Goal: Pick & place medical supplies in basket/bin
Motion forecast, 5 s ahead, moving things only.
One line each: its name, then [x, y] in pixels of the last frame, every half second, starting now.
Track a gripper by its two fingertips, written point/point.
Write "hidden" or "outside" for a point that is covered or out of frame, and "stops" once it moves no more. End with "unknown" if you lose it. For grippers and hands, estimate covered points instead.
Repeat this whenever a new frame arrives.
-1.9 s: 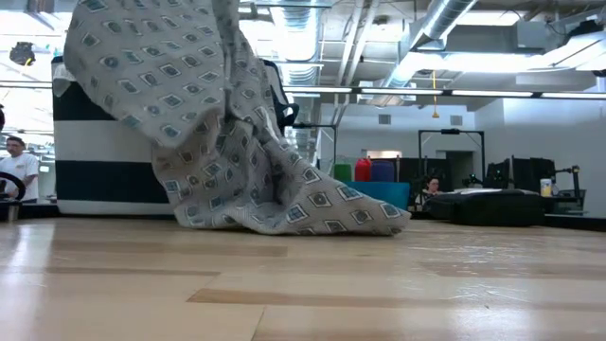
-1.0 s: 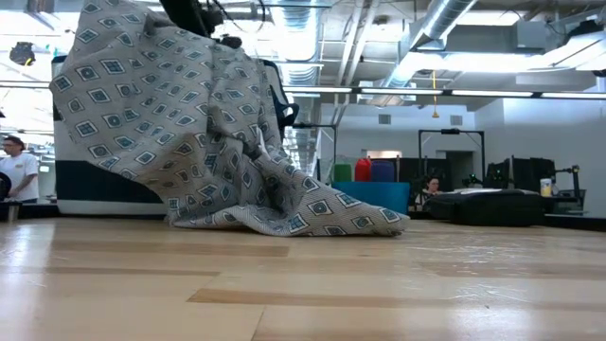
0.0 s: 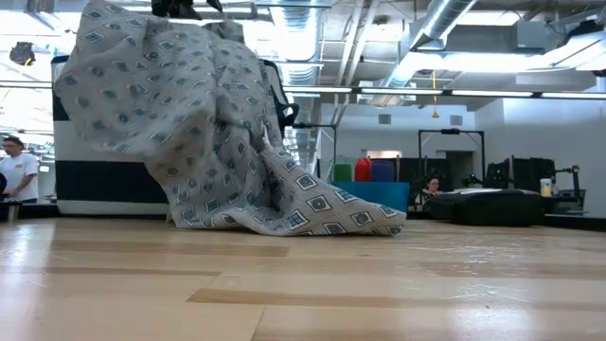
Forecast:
gray diamond-patterned hospital gown: [194, 131] [193, 132] [192, 134] [191, 134] [189, 133] [188, 133] [187, 133] [190, 132] [169, 110] [139, 76] [151, 61]
robot's left gripper: [202, 18]/[221, 10] outside outside outside [330, 54]/[284, 62] [343, 167]/[316, 183] [324, 203]/[292, 215] [291, 215]/[282, 219] [240, 85]/[240, 85] outside [186, 0]/[186, 0]

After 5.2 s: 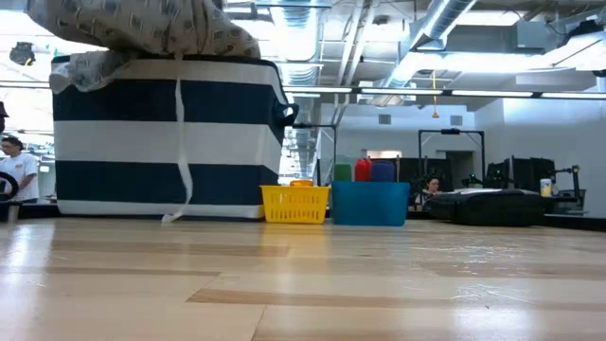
gray diamond-patterned hospital gown: [151, 45] [163, 63] [163, 102] [159, 121] [159, 125] stops
robot's left gripper: outside outside [216, 40]/[216, 40] [166, 85]/[166, 85] [163, 114]/[163, 114] [166, 143]/[166, 143] [156, 136]/[156, 136] [175, 58]/[181, 56] [149, 23]/[149, 5] outside [58, 60]/[80, 44]

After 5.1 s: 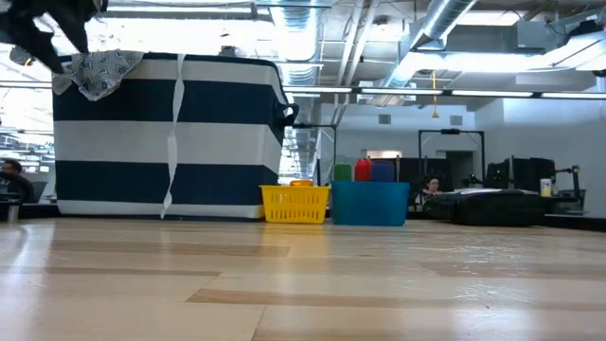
gray diamond-patterned hospital gown: [159, 128] [160, 124] [162, 120] [163, 116] [164, 125] [168, 135] stops
robot's left gripper: [62, 71]/[85, 52] [89, 110]/[110, 94] [127, 88]/[127, 87] outside [198, 31]/[198, 31] [209, 62]/[220, 59] [211, 7]/outside outside [105, 76]/[108, 52] [124, 158]/[149, 146] [149, 156]/[174, 150]

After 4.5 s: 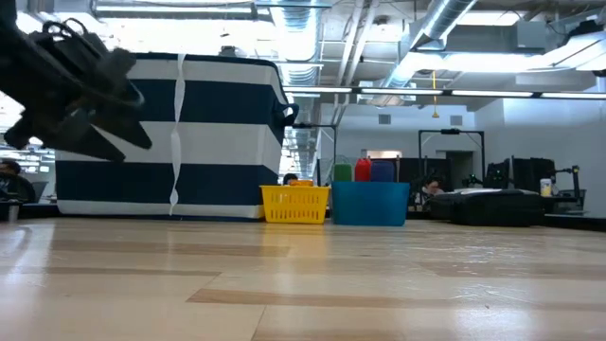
robot's left gripper: [124, 158]/[149, 146] [149, 156]/[174, 150] [172, 156]/[197, 150] [189, 136]/[189, 135] outside [223, 11]/[223, 11] [255, 58]/[256, 57] [237, 65]/[247, 50] [221, 52]/[232, 36] [196, 53]/[206, 44] [189, 8]/outside

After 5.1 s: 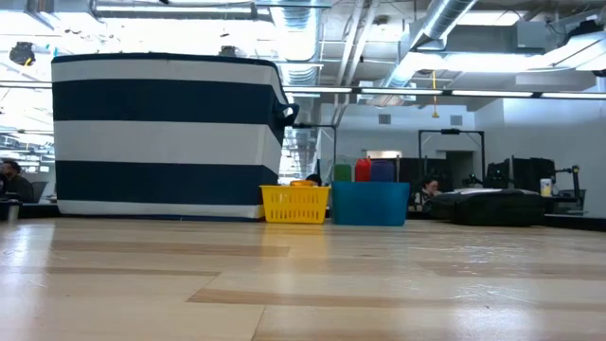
robot's left gripper: [175, 2]/outside [116, 12]/outside outside [231, 9]/outside [200, 11]/outside [205, 40]/[198, 7] outside outside [195, 42]/[173, 1] [185, 38]/[168, 15] [171, 44]/[165, 36]

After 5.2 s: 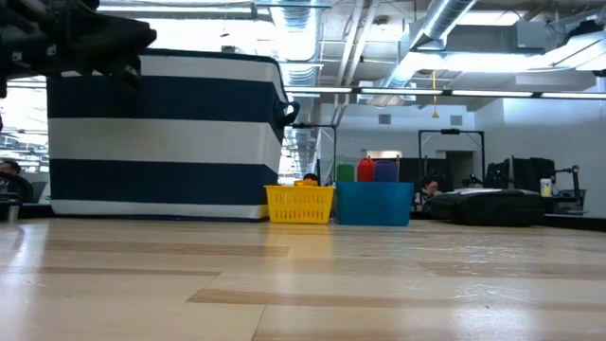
robot's left gripper: [156, 34]/[151, 29] [141, 63]/[140, 62] [154, 85]/[153, 85] [158, 96]/[158, 96] [159, 103]/[158, 102] stops
robot's right gripper: outside outside outside outside outside outside [517, 3]/[508, 12] [494, 51]/[487, 57] [488, 93]/[481, 98] [487, 101]/[480, 106] [487, 102]/[480, 106]

